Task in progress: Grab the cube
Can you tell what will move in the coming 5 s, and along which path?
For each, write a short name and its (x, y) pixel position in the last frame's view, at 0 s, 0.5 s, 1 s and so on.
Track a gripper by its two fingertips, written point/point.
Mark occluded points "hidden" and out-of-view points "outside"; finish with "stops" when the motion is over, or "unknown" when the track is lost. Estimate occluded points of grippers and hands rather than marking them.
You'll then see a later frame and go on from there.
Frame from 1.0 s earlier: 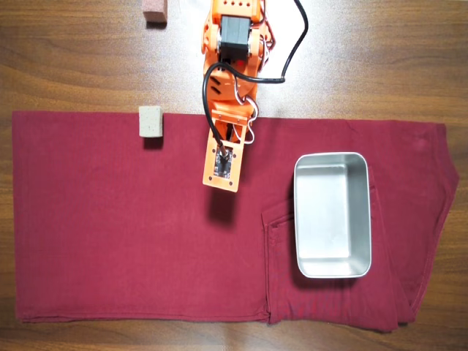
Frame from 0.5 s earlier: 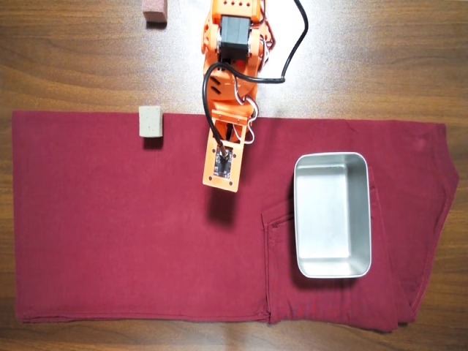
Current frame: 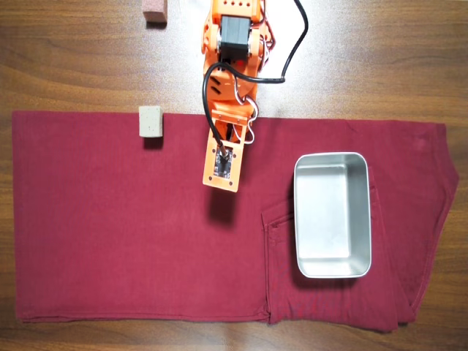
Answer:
beige cube: (151, 121) (151, 121) (151, 121) (151, 121) (150, 122) (164, 163) (185, 223) hidden hidden hidden (311, 206)
orange gripper: (223, 156)/(229, 156) (215, 170)/(222, 171) (184, 151)/(203, 153) (153, 133)/(185, 135) (136, 124)/(170, 129) (152, 166)/(179, 174) (196, 223)/(226, 227) (258, 218)/(292, 215) (299, 209)/(333, 202) (252, 189)/(268, 186) (224, 168)/(230, 169)

